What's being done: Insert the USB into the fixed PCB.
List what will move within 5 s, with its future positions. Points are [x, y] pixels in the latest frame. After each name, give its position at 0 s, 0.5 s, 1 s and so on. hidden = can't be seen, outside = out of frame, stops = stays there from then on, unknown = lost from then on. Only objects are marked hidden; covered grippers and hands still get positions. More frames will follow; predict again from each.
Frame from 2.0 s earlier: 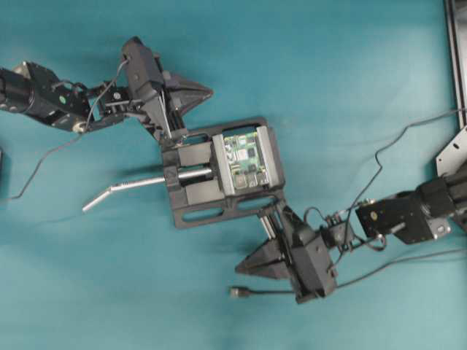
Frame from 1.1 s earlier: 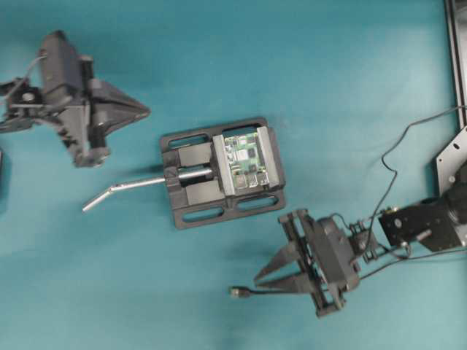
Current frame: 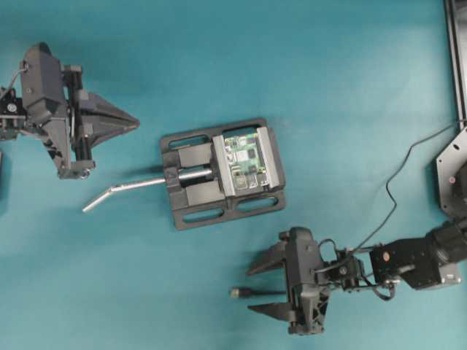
USB plug on black cable: [240, 292] [240, 292] [240, 292] [242, 291] [249, 285] [256, 279] [260, 258] [265, 228] [273, 214] [273, 210] [277, 202]
robot's left gripper: [126, 121] [125, 121] [125, 121] [125, 121] [124, 124] [72, 120] [19, 130] [29, 137] [32, 142] stops
robot's right gripper: [260, 290] [259, 288] [260, 300] [262, 303] [264, 302] [273, 290] [278, 264] [278, 237] [288, 224] [286, 219] [286, 214]

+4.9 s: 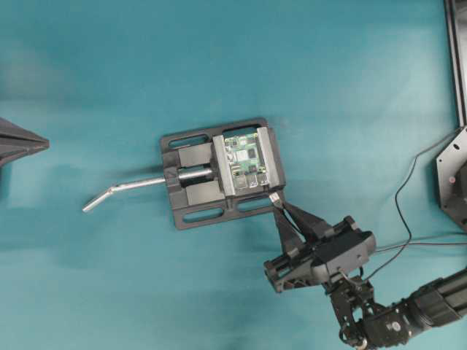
USB plug on black cable: [277, 203] [275, 200] [271, 202] [270, 201] [269, 199] [268, 198] [267, 195] stops
robot's right gripper: [287, 216] [283, 214] [279, 217] [279, 214] [275, 215] [274, 216] [273, 210] [271, 209] [273, 208] [267, 206] [268, 205]

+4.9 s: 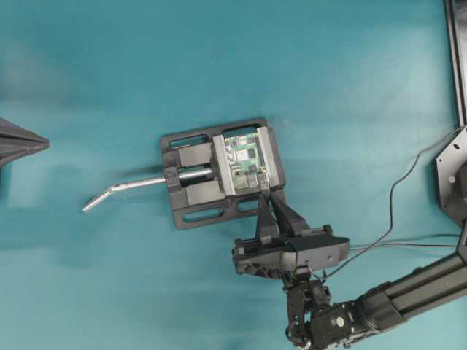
robot's right gripper: [267, 205] [271, 202] [269, 201] [267, 202] [266, 201] [264, 197] [265, 195] [267, 194] [267, 195] [267, 196] [268, 199]

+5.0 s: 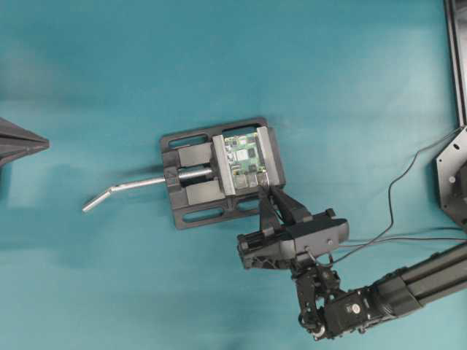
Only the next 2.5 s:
robot's right gripper: [268, 199] [267, 202] [268, 208] [270, 217] [293, 205] [324, 182]

